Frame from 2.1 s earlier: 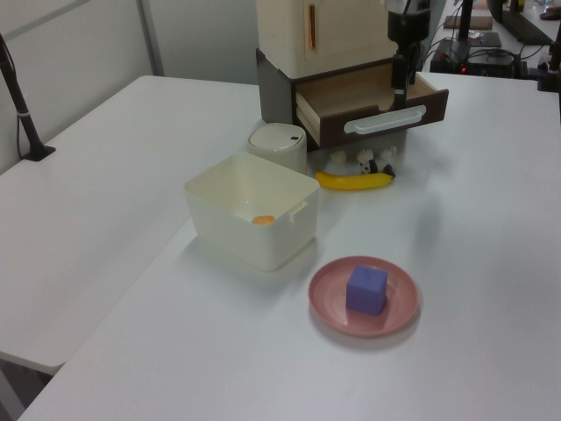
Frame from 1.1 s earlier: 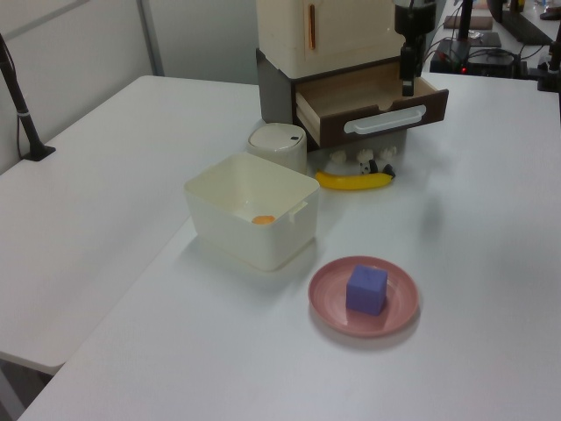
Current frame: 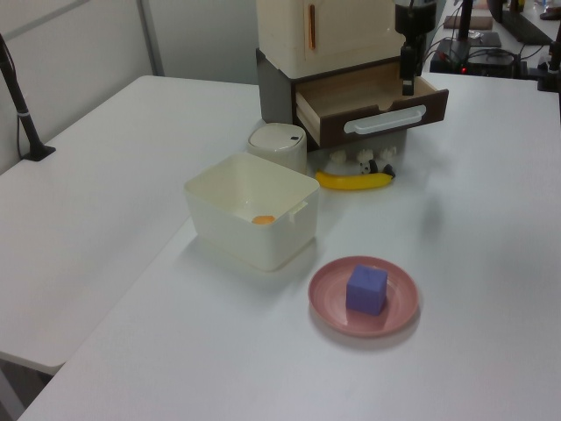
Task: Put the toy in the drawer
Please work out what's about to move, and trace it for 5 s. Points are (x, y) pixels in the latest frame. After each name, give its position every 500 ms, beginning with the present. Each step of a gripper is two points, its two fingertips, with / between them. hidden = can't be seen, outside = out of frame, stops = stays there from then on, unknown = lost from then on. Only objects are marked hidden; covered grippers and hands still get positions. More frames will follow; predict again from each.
gripper: (416, 76)/(408, 95) (417, 83)/(412, 102) (436, 84)/(432, 103) (429, 106)/(422, 127) (424, 117)/(418, 141) (416, 124)/(412, 151) (415, 135)/(414, 164) (412, 150)/(400, 174) (400, 158)/(387, 180) (396, 160)/(382, 180) (393, 155)/(381, 175)

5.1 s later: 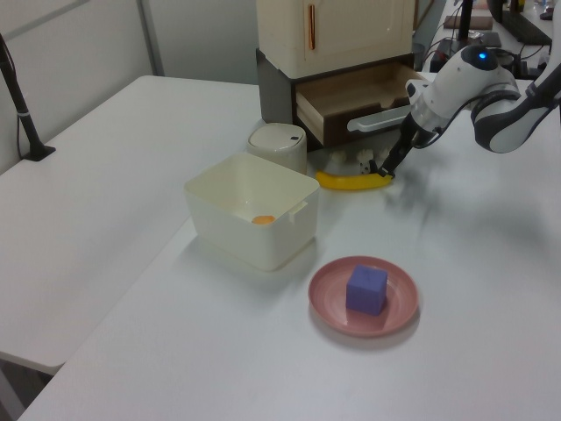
panda toy: (377, 170) (377, 170) (377, 170) (376, 169) (372, 168) (366, 170) (359, 172) stops
yellow banana: (353, 182) (352, 182) (347, 180) (344, 179) (349, 188) (348, 195) (343, 199) stops
gripper: (394, 153)/(381, 173) (395, 154)/(383, 174) (391, 157)/(380, 176) (389, 163)/(379, 181) (387, 169)/(379, 185) (381, 175)/(376, 185) (378, 180)/(378, 181) (380, 170)/(374, 181) (382, 151)/(368, 171) (382, 149)/(367, 167) (390, 158)/(371, 179)

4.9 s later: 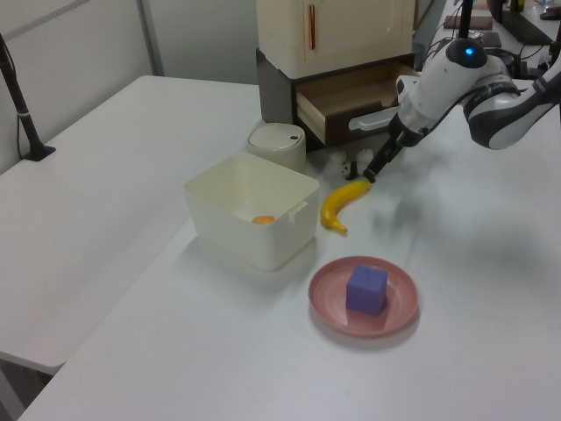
gripper: (388, 154)/(370, 174) (397, 163)/(373, 183) (410, 135)/(394, 150) (424, 129)/(408, 145) (416, 144)/(400, 159) (408, 152)/(394, 169) (400, 154)/(388, 173) (391, 152)/(378, 168) (374, 154)/(360, 169) (365, 160)/(352, 174) (357, 170)/(352, 178)

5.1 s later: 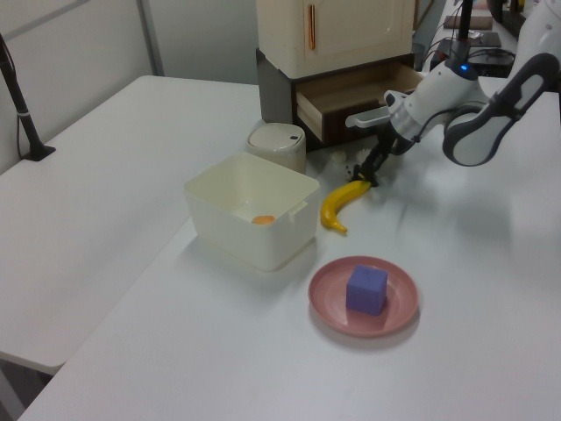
panda toy: (361, 175) (384, 178) (382, 157) (377, 111) (374, 64) (369, 68) (363, 85) (352, 98) stops
gripper: (361, 172)/(356, 180) (383, 176)/(379, 184) (385, 152)/(377, 160) (376, 106)/(367, 111) (375, 65)/(364, 68) (377, 68)/(367, 71) (367, 86)/(357, 91) (355, 97)/(346, 102) (359, 102)/(343, 113) (373, 92)/(351, 104) (405, 71)/(381, 84)

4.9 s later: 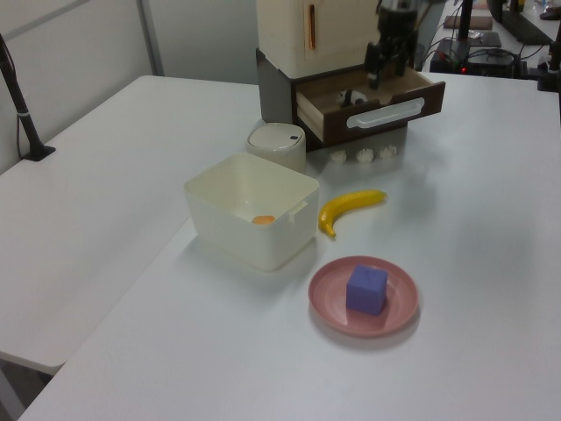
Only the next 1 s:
gripper: (399, 75)/(376, 88) (429, 67)/(415, 84) (426, 70)/(414, 84)

